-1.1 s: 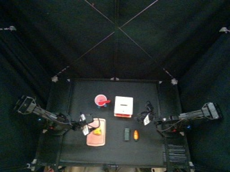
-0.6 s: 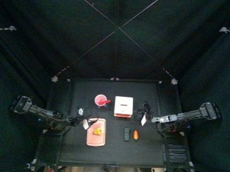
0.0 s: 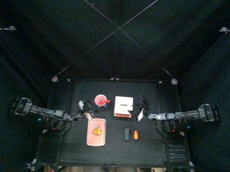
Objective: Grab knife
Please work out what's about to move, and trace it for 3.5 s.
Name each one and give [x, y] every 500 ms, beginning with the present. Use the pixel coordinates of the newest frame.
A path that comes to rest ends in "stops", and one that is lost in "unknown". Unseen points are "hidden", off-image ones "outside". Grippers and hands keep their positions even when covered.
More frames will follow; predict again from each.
red toy knife: [104, 103] [104, 103] [104, 103] hidden hidden hidden [100, 102] [97, 103]
robot's left gripper: [95, 107] [105, 106] [110, 106] [110, 103] [107, 101] [103, 100] [100, 102] [96, 104]

